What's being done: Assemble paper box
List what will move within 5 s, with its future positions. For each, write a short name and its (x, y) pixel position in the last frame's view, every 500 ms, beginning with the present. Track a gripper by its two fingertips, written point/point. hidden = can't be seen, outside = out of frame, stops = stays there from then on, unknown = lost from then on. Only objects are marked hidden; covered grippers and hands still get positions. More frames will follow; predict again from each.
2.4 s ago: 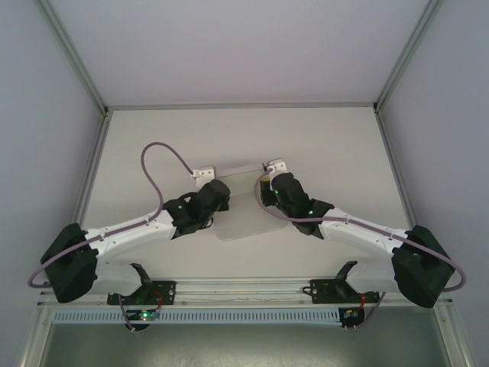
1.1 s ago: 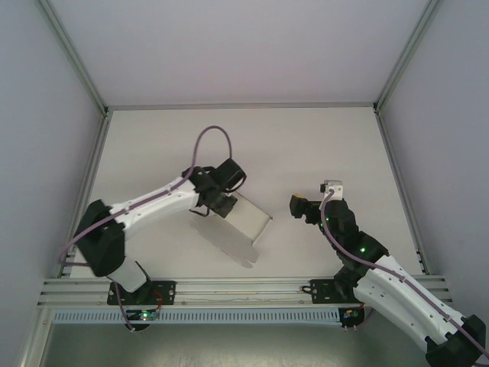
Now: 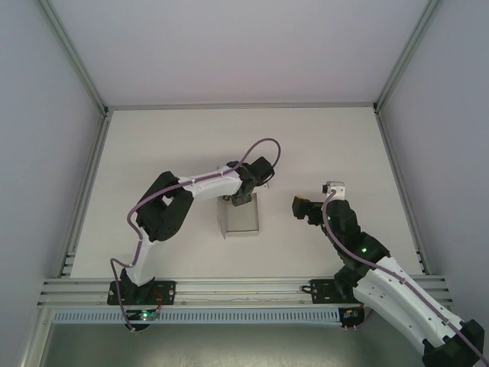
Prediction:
white paper box: (237, 208) (237, 208) (237, 208) (230, 202) (229, 198) (237, 197) (240, 196) (240, 196) (240, 196) (239, 193) (239, 189)
robot's left gripper: (236, 184)/(241, 197) (231, 154)/(250, 177) (158, 185)/(190, 187) (147, 207)/(177, 203) (147, 206)/(177, 203) (158, 202)/(187, 200) (183, 194)/(211, 200) (200, 168)/(220, 180) (214, 174)/(225, 186) (216, 179)/(217, 180) (216, 176)/(216, 176)
robot's right gripper: (299, 195)/(326, 196) (281, 199)/(307, 193) (235, 190)/(253, 172) (236, 192)/(243, 185) (243, 187)/(244, 187) (257, 203)/(260, 203) (252, 196)/(278, 195) (260, 181)/(280, 164) (263, 183)/(272, 173) (265, 179)/(266, 179) (264, 174)/(264, 174)

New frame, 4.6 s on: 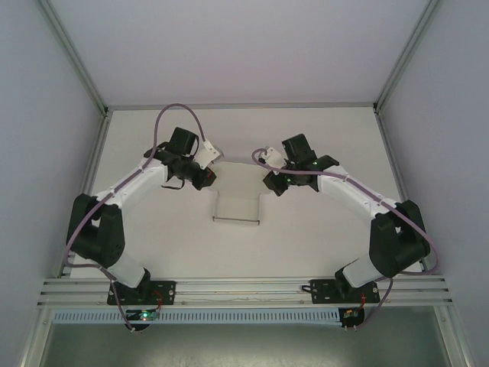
robot's left gripper: (216, 178)/(216, 178) (217, 176)/(217, 176) (220, 168)/(220, 168) (218, 169)/(218, 169) (220, 178)/(220, 178) (222, 186)/(223, 186) (211, 198)/(233, 199) (190, 192)/(216, 190) (186, 184)/(209, 174) (205, 181)/(224, 174) (211, 187)/(224, 182)
robot's right gripper: (265, 179)/(265, 178) (264, 174)/(264, 174) (261, 165)/(261, 165) (257, 168)/(257, 168) (258, 177)/(258, 177) (261, 186)/(261, 186) (266, 191)/(266, 191) (262, 192)/(262, 192) (256, 191)/(257, 191) (254, 192)/(255, 192) (249, 205)/(261, 201)

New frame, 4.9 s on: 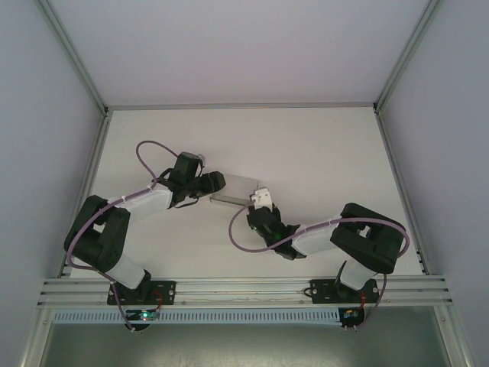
robot's left gripper: (211, 186)/(224, 181) (211, 188)/(224, 183) (210, 190)/(224, 185) (208, 197)/(223, 192) (192, 197)/(213, 191) (205, 193)/(218, 189) (219, 187)/(220, 187) (217, 192)/(217, 191) (215, 194)/(216, 194) (214, 194)/(215, 193) (210, 176)/(229, 182)
robot's right gripper: (252, 200)/(257, 199) (244, 228)/(265, 214) (257, 186)/(282, 183) (242, 193)/(265, 192) (241, 193)/(262, 192) (242, 194)/(263, 191) (247, 193)/(268, 191) (249, 190)/(269, 195) (246, 187)/(262, 193) (245, 186)/(254, 189) (252, 182)/(258, 185)

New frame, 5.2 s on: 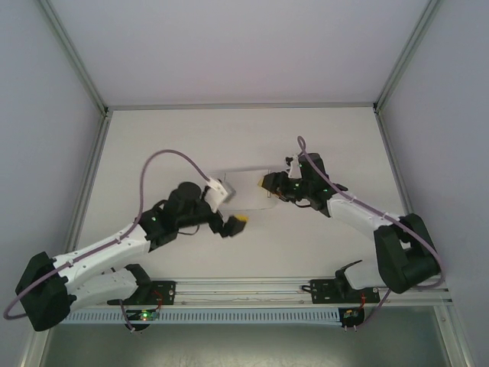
white paper box: (248, 190) (258, 198) (263, 204) (263, 206) (259, 210) (251, 218) (247, 223) (247, 222) (247, 221) (247, 219) (248, 217)
robot's left gripper: (232, 195)/(247, 218) (247, 205)/(258, 235) (252, 197)/(260, 224) (255, 203)/(259, 216) (254, 206)/(258, 219) (244, 220)/(246, 234) (241, 222)/(243, 234) (243, 222)/(245, 233) (243, 221)/(244, 233) (244, 218)/(246, 229) (244, 213)/(248, 226)
robot's right gripper: (260, 182)/(266, 186) (275, 193)/(281, 198) (274, 201)/(278, 207) (273, 199)/(280, 209) (285, 189)/(299, 205) (287, 187)/(303, 187) (266, 214)/(277, 205) (266, 214)/(271, 209) (268, 210)/(268, 210) (268, 207)/(268, 207) (269, 206)/(270, 206)

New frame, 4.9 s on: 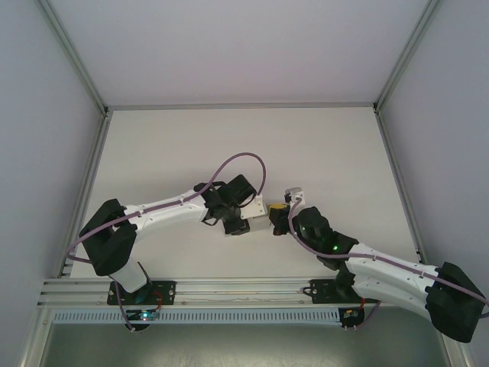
robot's left gripper: (244, 215)/(247, 227) (245, 199)/(255, 225) (205, 188)/(229, 208) (211, 200)/(222, 209) (216, 204)/(217, 204) (216, 208)/(217, 208) (216, 209)/(216, 209) (218, 209)/(218, 209) (220, 211)/(220, 211) (221, 216)/(221, 216) (224, 215)/(224, 215)
robot's right gripper: (269, 206)/(269, 206) (267, 206)/(267, 206) (265, 205)/(265, 205) (263, 204)/(263, 204) (263, 204)/(263, 204) (263, 205)/(263, 205) (261, 208)/(261, 208) (262, 208)/(263, 207) (262, 208)/(263, 208) (253, 225)/(272, 215) (266, 197)/(293, 194)

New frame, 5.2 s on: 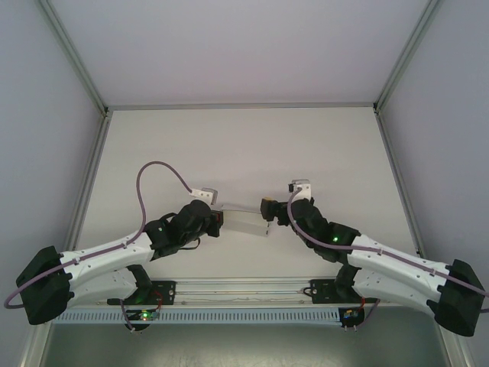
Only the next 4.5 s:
robot's right gripper: (266, 197)/(292, 196) (267, 202)/(293, 201) (277, 208)/(302, 207) (279, 217)/(301, 214) (270, 218)/(290, 213) (268, 217)/(285, 213) (275, 212)/(295, 207) (265, 204)/(274, 202) (264, 205)/(269, 205) (276, 209)/(284, 208)

